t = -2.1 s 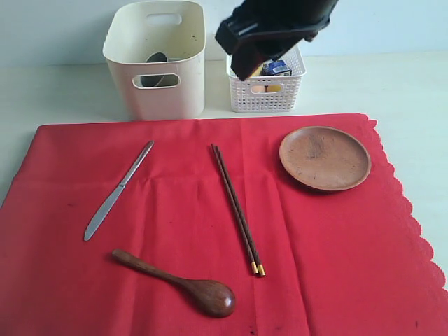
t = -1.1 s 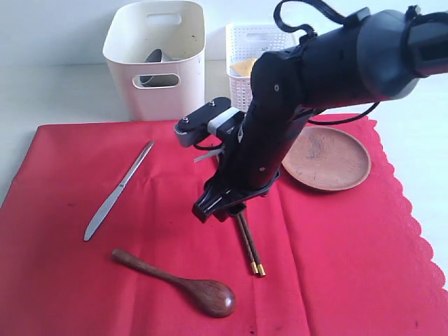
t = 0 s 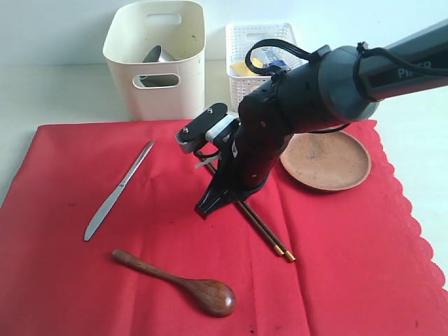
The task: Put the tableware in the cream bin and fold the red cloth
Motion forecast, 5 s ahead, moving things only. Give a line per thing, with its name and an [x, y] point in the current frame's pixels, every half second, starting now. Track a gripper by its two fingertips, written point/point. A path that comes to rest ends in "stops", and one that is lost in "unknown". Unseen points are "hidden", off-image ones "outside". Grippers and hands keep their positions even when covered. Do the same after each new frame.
black robot gripper: [200, 213]/[231, 200] [204, 216]/[235, 201] [208, 219]/[239, 203] [210, 222]/[240, 207] [204, 221]/[232, 216] [200, 215]/[229, 213] [199, 213]/[228, 211] [205, 219]/[234, 208] [212, 219]/[239, 203] [212, 215]/[241, 200] [208, 225]/[237, 214]

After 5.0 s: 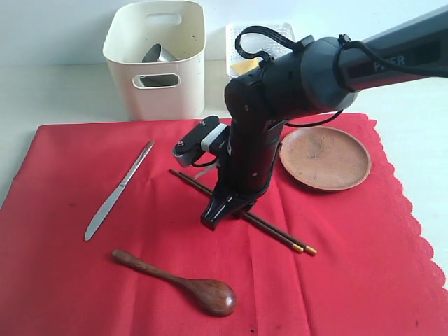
pair of dark chopsticks: [242, 211] [234, 214] [232, 216] [231, 218] [226, 228] [225, 230] [225, 230] [229, 226] [236, 215] [241, 207] [241, 209]
black robot gripper: [208, 225]/[237, 214] [215, 229]/[234, 211] [203, 208]/[227, 197] [205, 232]/[222, 225] [212, 239]/[223, 220] [220, 234]/[225, 215] [214, 239]/[224, 226] [217, 242]/[227, 228] [233, 241]/[237, 216] [242, 232]/[244, 208] [234, 222]/[244, 203]

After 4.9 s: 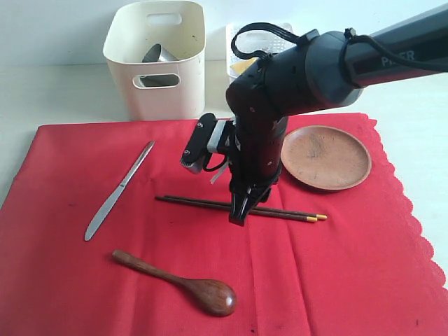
pair of dark chopsticks: [241, 209] [241, 209] [241, 212] [247, 214] [247, 215] [249, 219] [251, 220] [252, 211] [206, 140] [166, 43] [152, 6]
black robot gripper: [237, 223]/[246, 202] [222, 221]/[235, 207] [221, 236]/[234, 213] [249, 242]/[247, 216] [234, 236]/[237, 211] [234, 241]/[238, 219] [244, 246]/[244, 221] [253, 238]/[248, 215] [195, 162]/[205, 140] [153, 36]/[165, 30] outside

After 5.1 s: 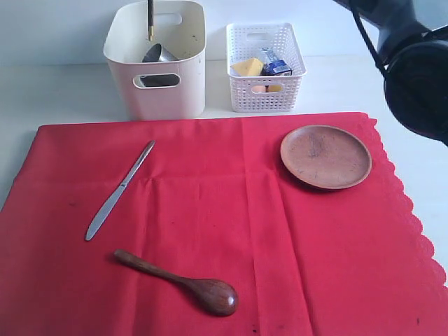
pair of dark chopsticks: [150, 1] [163, 8] [167, 11] [189, 34] [193, 41] stops
black robot gripper: outside outside [161, 0]/[172, 3] [139, 1]/[161, 7] outside outside outside outside [128, 10]/[144, 22] [139, 32]/[155, 50] [156, 54]/[172, 74]

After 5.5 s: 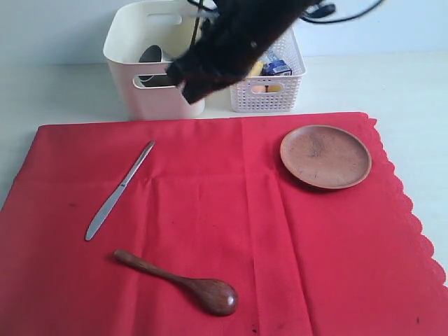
brown wooden spoon: [183, 284] [183, 284] [183, 283] [182, 278] [169, 140] [171, 50] [169, 29] hidden [192, 53] stops
black robot gripper: [172, 77]/[189, 98] [165, 199]/[177, 187] [158, 315]/[167, 270] [172, 330]/[176, 278] [153, 192]/[170, 144] [137, 75]/[163, 51] [124, 29]/[150, 29] [124, 34]/[148, 34] outside [255, 26]/[262, 19] [297, 117]/[302, 98]

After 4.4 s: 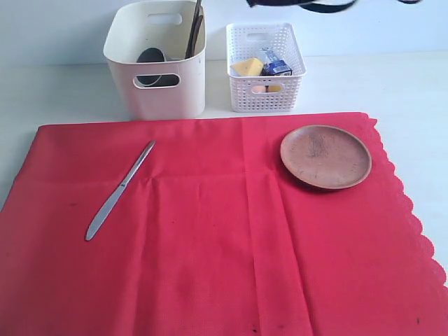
round brown plate: [326, 158] [326, 158] [326, 158] [326, 158] [325, 158] [321, 159] [325, 155] [348, 165] stops
red cloth: [221, 231] [221, 231] [221, 231] [221, 231] [221, 231] [221, 231] [223, 231] [231, 232] stops
silver table knife: [119, 190] [119, 190] [119, 190] [119, 190] [119, 190] [119, 190] [123, 190] [137, 188] stops
black robot gripper: [250, 3]/[258, 1] [274, 118]/[281, 88] [385, 113]/[384, 136] [379, 107]/[390, 133] [350, 127]/[357, 151] [345, 127]/[353, 153] [352, 112]/[359, 138] [367, 118]/[382, 146] [368, 123]/[381, 149] [362, 128]/[369, 150] [355, 132]/[355, 151]

